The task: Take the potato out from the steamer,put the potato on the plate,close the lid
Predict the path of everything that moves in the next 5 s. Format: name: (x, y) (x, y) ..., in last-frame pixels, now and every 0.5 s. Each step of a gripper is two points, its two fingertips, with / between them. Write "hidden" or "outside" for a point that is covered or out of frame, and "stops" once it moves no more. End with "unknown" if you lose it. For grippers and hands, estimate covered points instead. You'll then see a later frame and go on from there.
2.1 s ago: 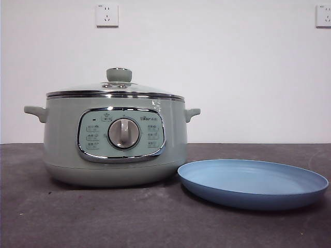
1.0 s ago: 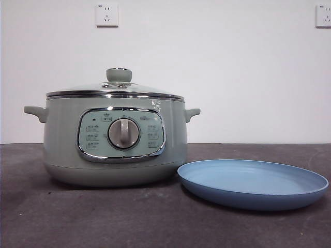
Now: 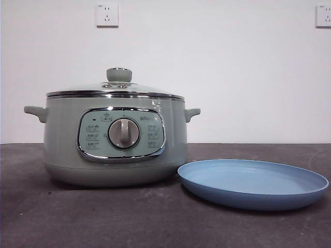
glass lid with knob: (116, 89) (116, 89) (116, 89) (116, 89) (116, 89) (116, 89) (116, 89) (107, 65) (67, 4) hidden hidden
left gripper: outside outside outside (77, 28)/(107, 2) (100, 64)/(130, 50) (110, 78)/(132, 72) (113, 79)/(129, 75) (110, 60)/(127, 56) outside outside outside
right gripper: outside outside outside outside outside outside outside outside (213, 1)/(246, 30) (133, 17)/(172, 56) (100, 83)/(140, 97)

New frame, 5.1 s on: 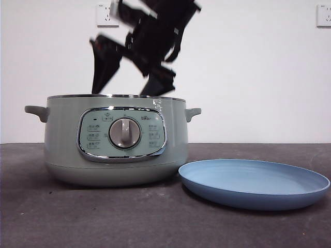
glass lid with knob: hidden hidden hidden hidden hidden hidden hidden hidden (73, 29) (107, 73) (116, 86)
orange-brown potato: hidden hidden hidden (189, 23) (248, 94) (252, 154) (250, 171) stops
left gripper: outside outside outside outside outside outside outside outside (84, 29)/(107, 24) (104, 59)/(123, 56) (113, 76)/(130, 73)
right gripper: (93, 96)/(133, 105) (96, 123)/(135, 127) (118, 97)/(141, 99) (174, 16)/(200, 16) (229, 88)/(263, 86) (231, 147)/(264, 147) (229, 164)/(263, 165) (224, 146)/(264, 152) (231, 54)/(277, 77) outside (279, 0)/(315, 1)

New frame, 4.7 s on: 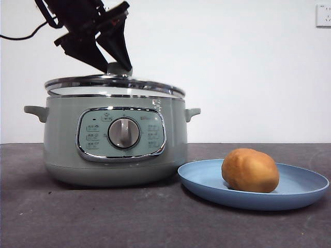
left gripper: (113, 73)/(130, 70) (114, 77)/(130, 74) (105, 81)/(134, 78) outside outside outside outside outside outside outside outside
right gripper: outside (279, 0)/(315, 1) (279, 0)/(315, 5) (277, 0)/(313, 15) (277, 0)/(312, 14) (274, 0)/(309, 8) stops

